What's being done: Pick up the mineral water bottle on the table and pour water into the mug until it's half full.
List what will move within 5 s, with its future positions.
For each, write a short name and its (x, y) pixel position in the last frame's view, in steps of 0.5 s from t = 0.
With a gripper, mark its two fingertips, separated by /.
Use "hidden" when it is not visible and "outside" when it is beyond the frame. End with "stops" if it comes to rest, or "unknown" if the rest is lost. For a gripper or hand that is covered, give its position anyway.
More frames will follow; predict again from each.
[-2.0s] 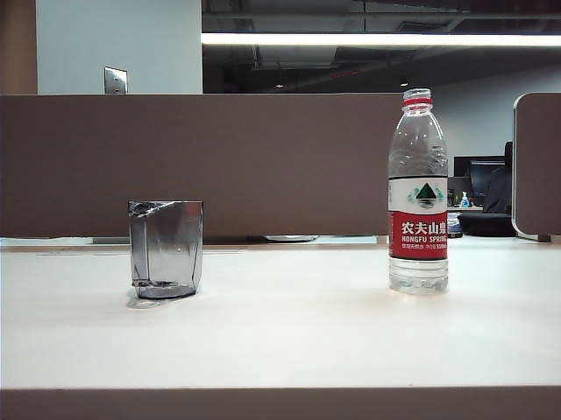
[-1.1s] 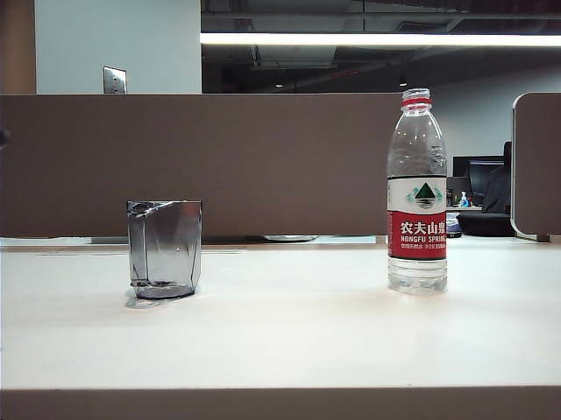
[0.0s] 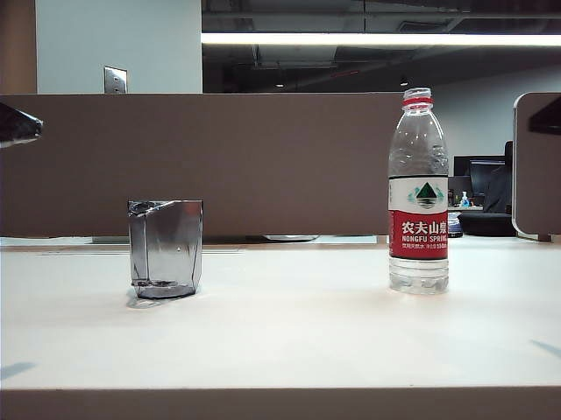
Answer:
clear water bottle with red label: (418, 192) (418, 192) (418, 192) (418, 192) (418, 192) (418, 192) (419, 192) (417, 188) (373, 164) (321, 149) (300, 152)
robot's left gripper: (35, 127)/(35, 127) (35, 128)/(35, 128) (35, 128)/(35, 128) (34, 128)/(34, 128) (34, 128)/(34, 128) (34, 128)/(34, 128) (34, 128)/(34, 128) (35, 128)/(35, 128) (25, 132)/(25, 132) outside outside
robot's right gripper: (540, 113)/outside (502, 153)/outside (426, 195)/(491, 197) (391, 194)/(450, 194) (380, 201)/(437, 201) (381, 200)/(435, 201) (386, 200)/(425, 201) (384, 196)/(422, 195) (332, 181)/(366, 169) (286, 168)/(313, 149) (277, 183)/(299, 157)

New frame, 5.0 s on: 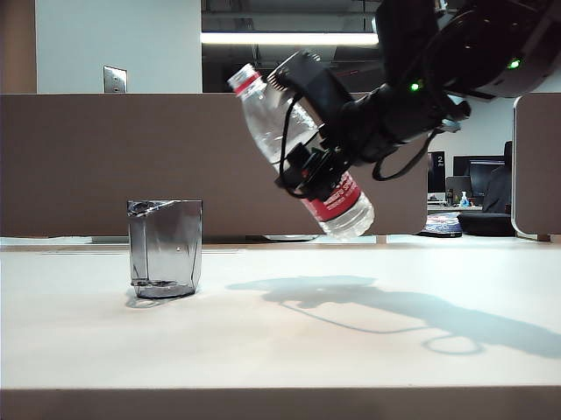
clear water bottle with red label: (300, 152) (248, 181) (253, 197) (259, 194) (262, 188) (263, 187) (265, 175) stops
robot's right gripper: (276, 183)/(298, 157) (237, 215)/(252, 180) (251, 231)/(259, 193) (260, 228)/(264, 188) (262, 215)/(267, 175) (266, 215)/(266, 174) (268, 202)/(267, 162) (270, 205)/(265, 163) (270, 200)/(264, 158) stops

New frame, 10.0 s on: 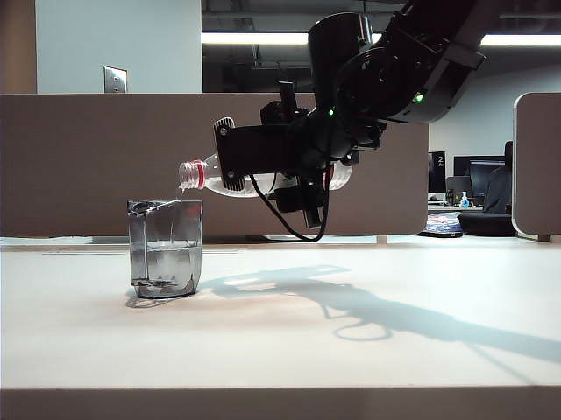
clear water bottle with red label: (266, 171) (266, 171) (257, 171) (267, 161) (308, 167) (322, 186) (321, 192) stops
robot's right gripper: (273, 197)/(265, 155) (269, 197)/(266, 155) (253, 202)/(264, 162) (246, 179)/(279, 158) (294, 177)/(332, 177) (290, 195)/(327, 195) (281, 196)/(330, 197) (308, 170)/(364, 172) (410, 92)/(440, 106) (453, 53)/(455, 54) (526, 84)/(529, 85)

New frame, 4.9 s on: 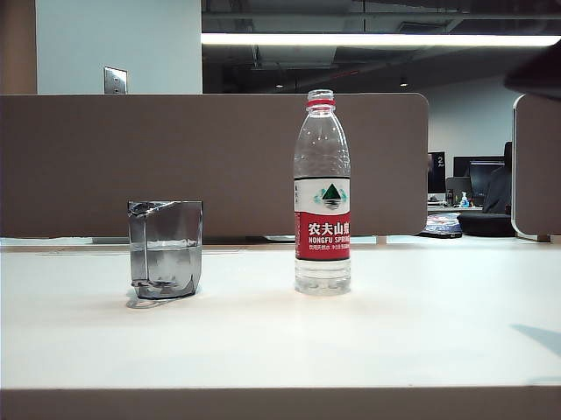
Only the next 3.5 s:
robot's right gripper: (515, 75)/(517, 76) (536, 104)/(539, 105) (537, 111)/(539, 112) outside outside outside stops

